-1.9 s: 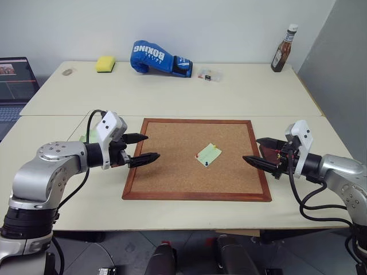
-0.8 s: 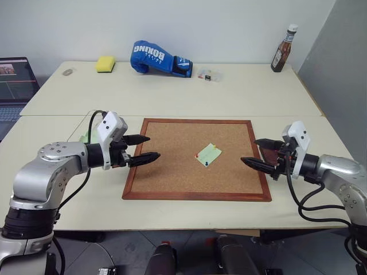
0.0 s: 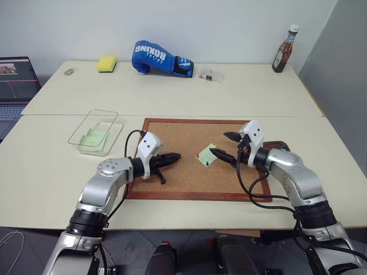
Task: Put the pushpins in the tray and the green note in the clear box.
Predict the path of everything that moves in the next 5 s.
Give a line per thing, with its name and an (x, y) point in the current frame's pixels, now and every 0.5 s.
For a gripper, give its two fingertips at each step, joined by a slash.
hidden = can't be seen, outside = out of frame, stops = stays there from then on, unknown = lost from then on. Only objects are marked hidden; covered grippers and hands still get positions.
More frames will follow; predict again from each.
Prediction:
yellow pushpin: (215, 146) (215, 146) hidden hidden hidden hidden hidden hidden hidden (272, 150) (272, 150)
left gripper: (180, 154)/(181, 156) (184, 159)/(185, 161) (184, 159)/(184, 161) (184, 160)/(185, 162) stops
right gripper: (223, 133)/(209, 149) (216, 137)/(203, 151) (213, 143)/(209, 148) (214, 144)/(212, 146) (215, 136)/(214, 138) (259, 133)/(258, 135) (270, 143)/(268, 145) (274, 142)/(266, 142) (245, 140)/(231, 154) (209, 158)/(200, 176) (206, 160)/(199, 170)

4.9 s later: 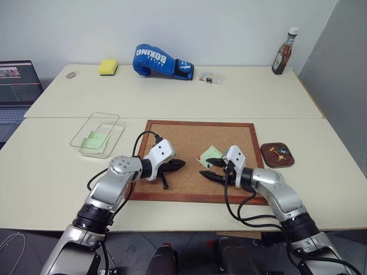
blue pushpin: (209, 166) hidden hidden hidden hidden hidden hidden (285, 152) stops
green note: (210, 156) (210, 156) (209, 155) (208, 154) (208, 154) (208, 154) (208, 154) (208, 154) (207, 155) hidden (213, 140)
right gripper: (206, 160)/(199, 171) (204, 161)/(201, 166) (213, 146)/(212, 148) (251, 137)/(250, 139) (272, 142)/(269, 144) (279, 143)/(264, 147) (265, 127)/(248, 138) (204, 147)/(194, 167) (193, 152)/(187, 162) (193, 148)/(191, 152) (198, 133)/(196, 135)

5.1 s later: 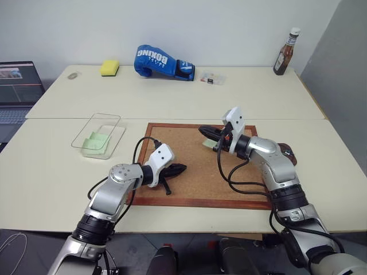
green note: (213, 140) (213, 144) (212, 146) (212, 146) (212, 146) (210, 145) (209, 144) (210, 145) (209, 145) (205, 143) (200, 144)
left gripper: (186, 166)/(187, 167) (183, 153)/(191, 162) (205, 139)/(218, 159) (221, 141)/(231, 165) (218, 139)/(229, 162) (195, 135)/(208, 151) (176, 136)/(190, 151) (177, 139)/(191, 154) (178, 137)/(192, 152) (181, 135)/(193, 145) (191, 139)/(203, 148)
right gripper: (200, 127)/(198, 129) (220, 116)/(219, 118) (267, 127)/(265, 129) (278, 142)/(276, 143) (282, 142)/(269, 143) (272, 131)/(253, 140) (225, 135)/(213, 149) (216, 135)/(208, 144) (214, 137)/(210, 140) (210, 132)/(207, 134) (203, 133)/(201, 135)

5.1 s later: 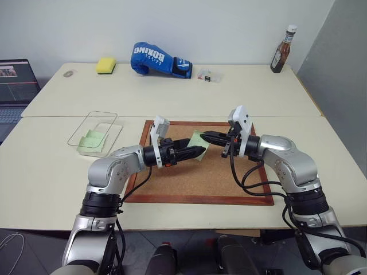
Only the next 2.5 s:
green note: (198, 145) (198, 144) (195, 143) (166, 132) (91, 106) (98, 118)
left gripper: (194, 140)/(206, 149) (200, 144)/(202, 146) (196, 142)/(198, 144) (166, 131)/(168, 132) (89, 106)/(93, 107) (81, 116)/(96, 118)
right gripper: (202, 133)/(200, 135) (202, 133)/(200, 135) (202, 131)/(199, 135) (211, 121)/(201, 136) (193, 112)/(184, 129) (195, 112)/(184, 129)

